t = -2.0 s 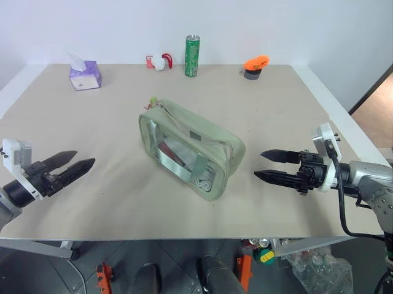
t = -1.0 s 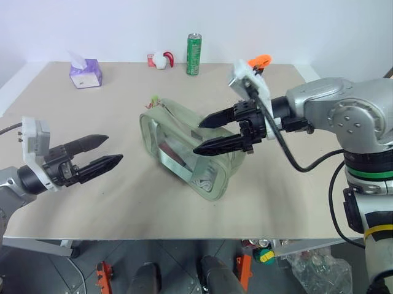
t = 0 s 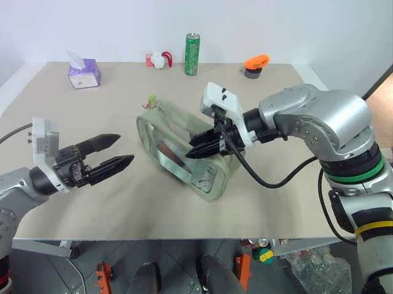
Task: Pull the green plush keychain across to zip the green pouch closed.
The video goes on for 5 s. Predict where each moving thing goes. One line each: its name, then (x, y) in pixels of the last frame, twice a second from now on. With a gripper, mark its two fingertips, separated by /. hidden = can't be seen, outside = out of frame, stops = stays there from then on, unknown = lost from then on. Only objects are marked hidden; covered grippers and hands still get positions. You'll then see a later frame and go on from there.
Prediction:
green zip pouch with clear window: (190, 149) (190, 151) (201, 142) (201, 150) stops
green plush keychain: (152, 103) (149, 105) (145, 115) (142, 135) (143, 135) (143, 136) (144, 136) (143, 136) (143, 137) (143, 135) (134, 127)
left gripper: (121, 135)/(134, 156) (136, 138)/(147, 164) (136, 136)/(147, 161) (134, 137)/(147, 160) (137, 137)/(150, 160) (140, 137)/(152, 160) (137, 135)/(149, 156) (112, 129)/(130, 135) (126, 137)/(143, 141) (138, 135)/(147, 140) (129, 123)/(133, 126)
right gripper: (189, 143)/(185, 156) (191, 149)/(189, 157) (217, 121)/(215, 129) (218, 139)/(218, 145) (233, 137)/(232, 149) (247, 136)/(246, 153) (255, 134)/(251, 154) (254, 139)/(248, 148) (253, 142)/(247, 150) stops

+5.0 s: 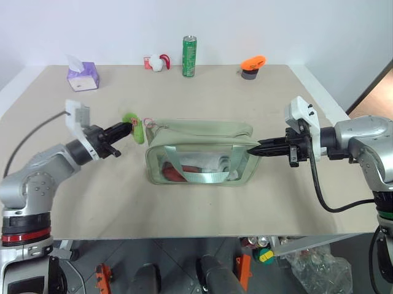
green plush keychain: (134, 127) (172, 125) (180, 125) (178, 123) (177, 121) (177, 120) (181, 120) (182, 122) stops
left gripper: (129, 123)/(133, 126) (166, 117)/(172, 123) (164, 127)/(172, 137) (147, 144)/(155, 156) (144, 151)/(152, 160) (150, 148)/(155, 151) (153, 149)/(158, 151) (154, 151)/(158, 154) (154, 155)/(159, 157) stops
right gripper: (252, 143)/(247, 151) (251, 142)/(245, 150) (251, 143)/(244, 151) (250, 143)/(244, 151) (249, 143)/(243, 151) (255, 138)/(248, 151) (268, 127)/(262, 152) (242, 86)/(232, 112) (210, 96)/(206, 133) (187, 101)/(187, 140) (179, 112)/(180, 134)

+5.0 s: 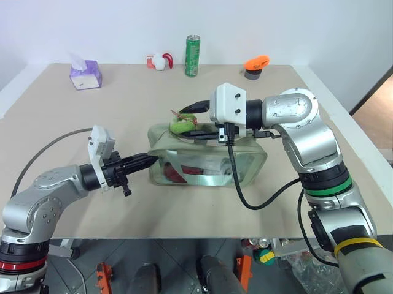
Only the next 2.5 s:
green zip pouch with clear window: (206, 154) (206, 154) (211, 152) (215, 154) stops
green plush keychain: (183, 123) (182, 122) (251, 120) (292, 138) (274, 160) (268, 172)
left gripper: (154, 155)/(159, 157) (154, 155)/(158, 157) (160, 156)/(165, 159) (164, 157)/(169, 160) (159, 154)/(166, 158) (157, 150)/(165, 157)
right gripper: (179, 112)/(180, 134) (186, 121)/(184, 129) (252, 116)/(251, 124) (291, 131)/(291, 140) (274, 135)/(274, 153) (268, 137)/(268, 163)

